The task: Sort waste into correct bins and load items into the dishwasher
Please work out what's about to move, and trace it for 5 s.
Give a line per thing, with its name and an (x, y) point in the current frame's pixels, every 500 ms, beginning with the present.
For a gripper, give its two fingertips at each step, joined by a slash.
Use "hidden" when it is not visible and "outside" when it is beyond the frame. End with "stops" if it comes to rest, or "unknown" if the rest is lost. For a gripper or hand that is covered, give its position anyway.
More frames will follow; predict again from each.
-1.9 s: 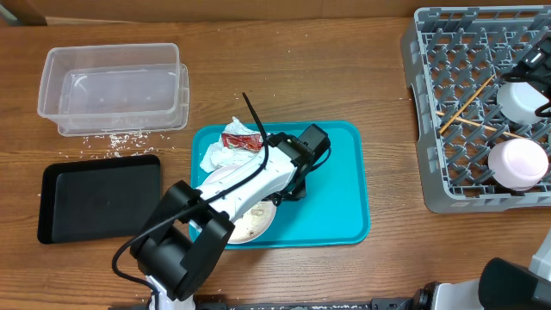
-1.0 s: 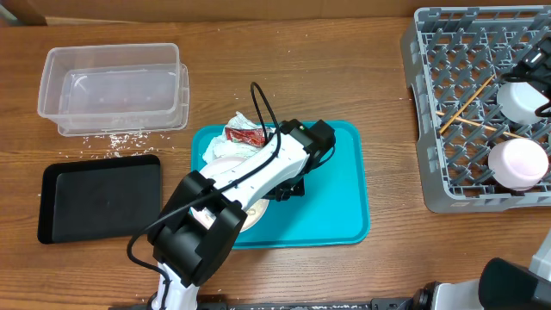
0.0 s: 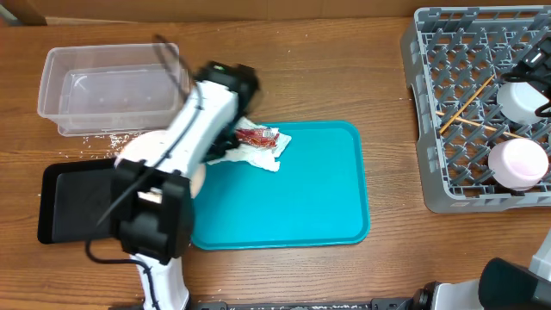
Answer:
pale pink plate: (160, 170) (133, 167) (136, 174) (132, 167) (103, 167) (111, 171) (157, 161) (274, 164) (313, 192) stops
white rice: (165, 181) (141, 175) (128, 183) (129, 189) (124, 199) stops
brown food piece: hidden hidden (127, 197) (123, 199) (116, 206) stops
robot's left gripper: (200, 161)/(200, 161) (171, 143)/(171, 143) (156, 141)/(156, 140) (127, 137)/(127, 137) (88, 146)/(88, 146) (85, 153)/(85, 153) (157, 146)/(157, 146) (302, 162)/(302, 162) (344, 194)/(360, 198) (274, 156)/(316, 148) (240, 147)/(267, 122)

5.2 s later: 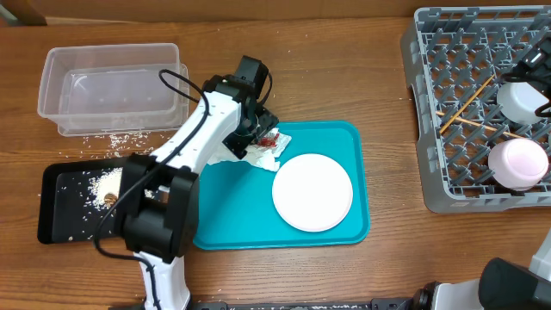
red wrapper: (251, 137) (259, 139) (258, 136) (217, 103) (168, 91) (153, 95) stops
small crumpled white napkin: (242, 154) (242, 156) (241, 158) (241, 159) (241, 159) (241, 159) (241, 159) (241, 159) (243, 159) (244, 159) (216, 113)
robot's left gripper: (246, 151)/(267, 129) (258, 142)/(259, 141) (259, 149)/(259, 149) (223, 103)/(223, 103) (132, 78)/(137, 69) (156, 103)/(181, 73) (226, 151)/(255, 136) (231, 171)/(251, 152) (230, 161)/(242, 148) (242, 159)/(243, 159) (204, 99)/(205, 99)

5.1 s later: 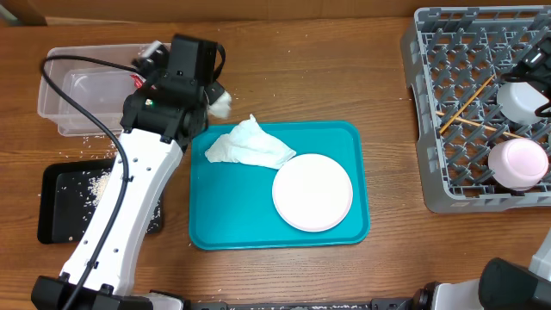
small crumpled white napkin: (209, 102) hidden hidden (128, 100) (128, 100) (128, 100) hidden hidden (128, 100) stops
large white napkin: (251, 145) (251, 145) (251, 145) (251, 145) (251, 148) (247, 150) (172, 59) (152, 84) (136, 104) stops
robot's left gripper: (188, 87)/(188, 87) (111, 76)/(117, 65) (143, 89)/(172, 58) (246, 136)/(279, 118) (245, 160)/(269, 143) (248, 150)/(248, 150) (155, 60)/(155, 60) (124, 89)/(134, 72) (92, 116)/(118, 74) (70, 141)/(101, 98) (69, 142)/(100, 99)
robot's right gripper: (532, 67)/outside (532, 67)/outside (532, 66)/outside (532, 67)/outside (532, 67)/outside (532, 67)/outside (532, 67)/outside (532, 67)/outside (532, 67)/outside (532, 67)/outside (431, 90)/(472, 115)

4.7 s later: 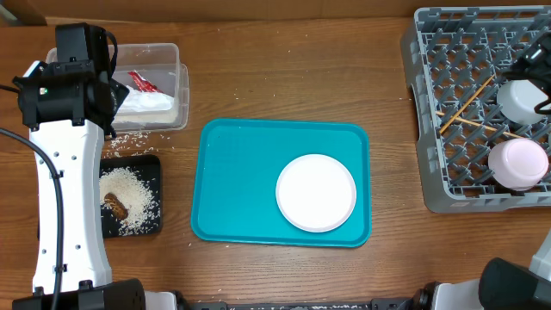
pale pink plate: (316, 193) (316, 193) (316, 193) (316, 193) (313, 192) (313, 192) (330, 158) (373, 94) (467, 34) (473, 34) (459, 40)
robot's right gripper: (525, 62)/outside (380, 132)/(421, 146) (342, 183)/(362, 185) (347, 195)/(366, 199) (344, 197)/(353, 199) (345, 202)/(355, 204) (350, 205)/(350, 205) (423, 101)/(423, 101) (512, 60)/(512, 60) (500, 66)/(500, 66) (485, 61)/(485, 61)

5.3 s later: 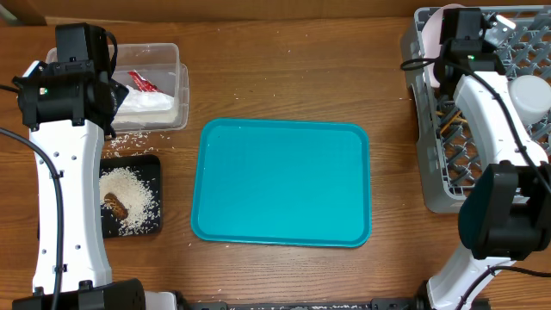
robot's right gripper: (468, 60)/(485, 70) (457, 46)/(503, 72) (400, 136)/(446, 157) (381, 171)/(424, 193) (376, 158)/(417, 180) (376, 154)/(412, 172) (384, 170)/(420, 168) (400, 173)/(440, 174) (411, 170)/(454, 175) (401, 172)/(443, 174) (401, 172)/(443, 174)

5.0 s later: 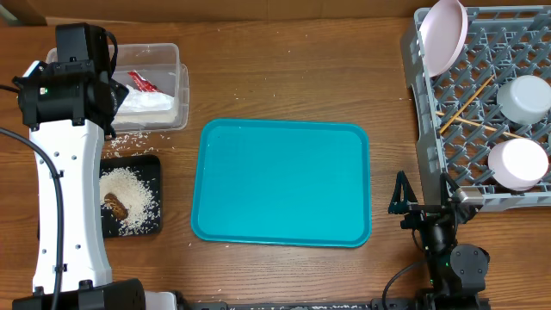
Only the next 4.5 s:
robot's left gripper: (69, 142)/(99, 99) (70, 147)/(101, 104) (100, 171)/(129, 132) (129, 182)/(165, 158) (132, 193)/(170, 174) (146, 187)/(189, 179) (143, 184)/(189, 180) (152, 187)/(196, 185) (146, 183)/(193, 181) (142, 183)/(189, 181)

